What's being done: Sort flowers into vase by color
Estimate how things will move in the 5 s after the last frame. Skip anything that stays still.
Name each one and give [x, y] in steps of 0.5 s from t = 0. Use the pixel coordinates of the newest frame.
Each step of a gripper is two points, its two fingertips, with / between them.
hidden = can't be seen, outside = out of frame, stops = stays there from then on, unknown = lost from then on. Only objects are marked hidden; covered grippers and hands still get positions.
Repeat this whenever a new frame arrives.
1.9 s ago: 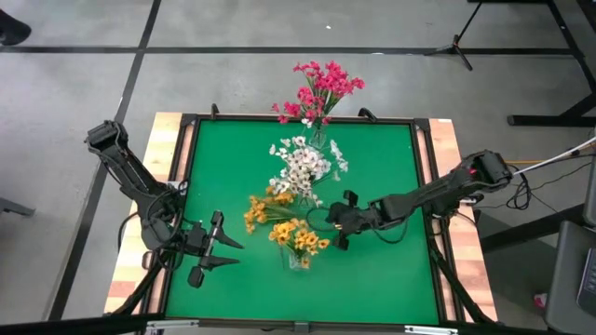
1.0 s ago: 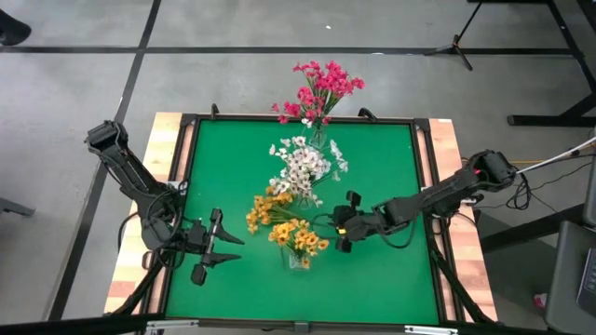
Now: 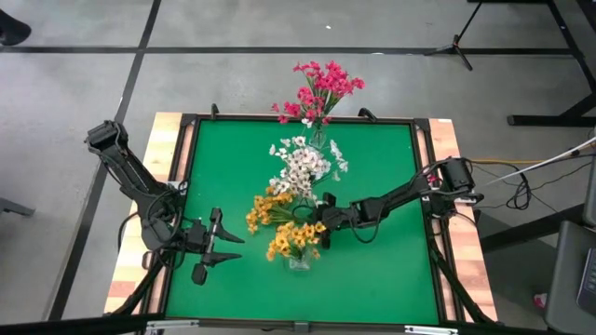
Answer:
yellow flower bunch: [271, 212] [270, 210] [265, 206] [267, 205] [285, 217] [302, 265] [288, 287] [267, 291] [262, 281] [258, 282] [253, 277]
robot's right gripper: [307, 227]/[308, 217] [307, 218]/[307, 218] [303, 219]/[303, 218] [308, 219]/[308, 218] [322, 226]/[323, 225] [337, 271]/[337, 270] [303, 275]/[303, 274] [293, 272]/[293, 271] [290, 267]/[289, 266] [288, 266]/[288, 265] [286, 265]/[285, 263]

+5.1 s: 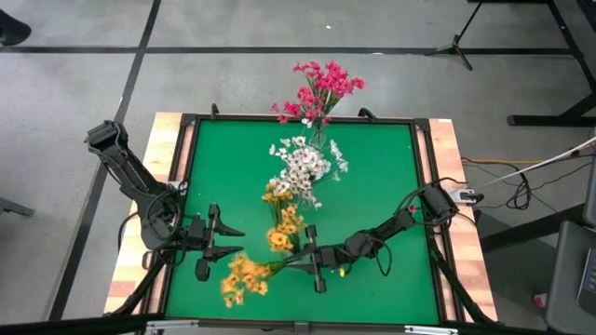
robot's left gripper: [244, 236]/[242, 248] [248, 232]/[247, 244] [250, 228]/[249, 240] [233, 209]/[233, 221] [213, 237]/[210, 248] [235, 244]/[234, 252] [241, 254]/[237, 261] [221, 233]/[218, 240] [213, 252]/[213, 253] [234, 260]/[234, 260] [244, 254]/[244, 254]
robot's right gripper: [285, 264]/[285, 259] [286, 264]/[285, 255] [288, 269]/[286, 260] [293, 275]/[291, 266] stops

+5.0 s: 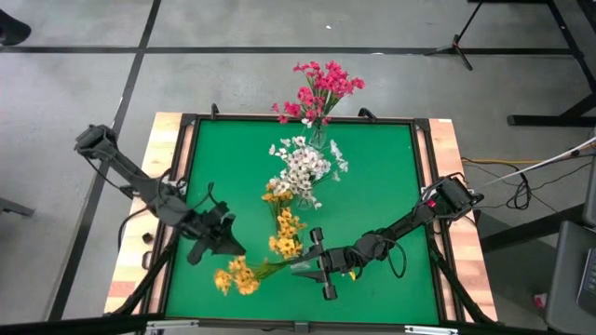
yellow flower bunch: [249, 274] [250, 276] [252, 278] [259, 290] [254, 284] [254, 284] [254, 284] [271, 280] [274, 288] [274, 289] [268, 277]
robot's left gripper: [244, 254]/[244, 254] [235, 248]/[235, 248] [244, 277]/[244, 277] [252, 264]/[252, 264] [235, 266]/[235, 266] [231, 289]/[231, 289] [247, 294]/[247, 294] [255, 284]/[255, 284] [270, 262]/[270, 262] [262, 248]/[262, 248] [255, 229]/[255, 229]
robot's right gripper: [292, 274]/[290, 265] [292, 274]/[290, 265] [292, 274]/[291, 265] [292, 274]/[291, 265] [297, 282]/[295, 273] [297, 281]/[295, 272] [297, 281]/[295, 272] [297, 282]/[295, 272] [299, 286]/[296, 276] [290, 290]/[290, 287] [278, 282]/[278, 282]

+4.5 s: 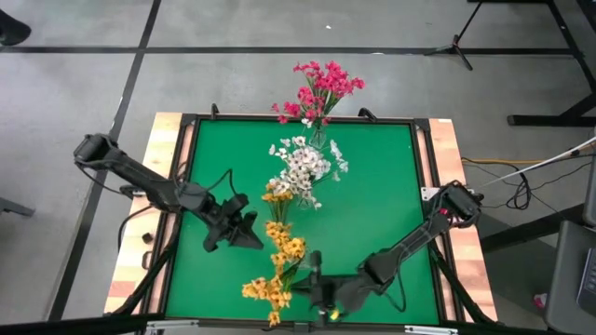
yellow flower bunch: [274, 289] [268, 277] [262, 264] [260, 257] [260, 255] [263, 252] [270, 245] [276, 237] [283, 241] stops
yellow flower bunch: [287, 245] [289, 242] [291, 239] [292, 238] [293, 238] [294, 239] [298, 241] [303, 242] [306, 245] [306, 246] [305, 237]
robot's left gripper: [262, 248]/[262, 248] [255, 229]/[255, 229] [252, 231]/[252, 231] [244, 243]/[244, 243] [255, 267]/[255, 267] [265, 268]/[265, 268] [272, 252]/[272, 252] [276, 251]/[276, 251] [286, 270]/[286, 270] [286, 271]/[286, 271] [289, 265]/[289, 265]
robot's right gripper: [290, 290]/[290, 287] [278, 282]/[278, 282] [280, 264]/[280, 263] [282, 260]/[282, 259] [282, 260]/[282, 259] [282, 259]/[282, 259] [282, 258]/[282, 258] [297, 270]/[297, 270] [306, 281]/[306, 281] [302, 275]/[303, 274] [301, 257]/[301, 257]

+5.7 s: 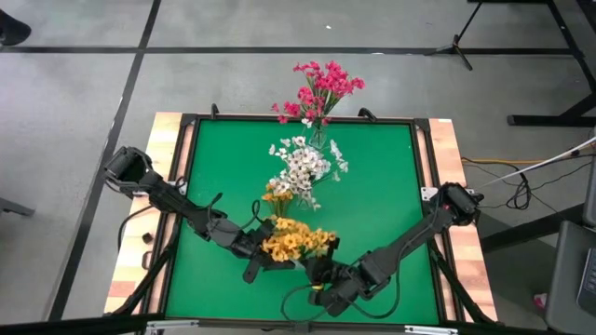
robot's left gripper: [294, 266]/[294, 266] [280, 269]/[280, 269] [266, 249]/[266, 249] [263, 225]/[265, 231] [251, 227]/[254, 234] [232, 205]/[237, 209] [260, 221]/[264, 225] [271, 218]/[275, 222] [274, 217]/[278, 221] [271, 216]/[275, 220] [270, 221]/[276, 226]
robot's right gripper: [301, 260]/[301, 260] [302, 272]/[302, 272] [304, 279]/[304, 279] [305, 283]/[305, 283] [306, 287]/[306, 287] [306, 288]/[306, 288] [306, 289]/[306, 289] stops

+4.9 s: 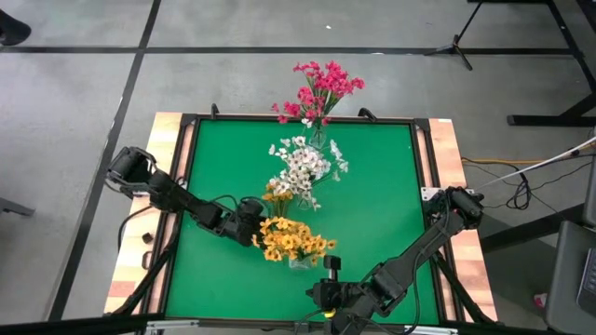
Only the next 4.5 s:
small yellow flower bunch: [278, 205] [279, 205] [282, 205] [285, 205] [275, 199] [261, 192] [249, 183] [240, 164] [224, 135] [231, 149]
robot's left gripper: [270, 221]/[275, 225] [271, 216]/[278, 221] [278, 218]/[284, 222] [279, 219]/[280, 219] [273, 222]/[273, 222] [257, 211]/[257, 211] [241, 202]/[241, 202] [232, 181]/[232, 181] [218, 153]/[218, 153] [217, 172]/[217, 172]

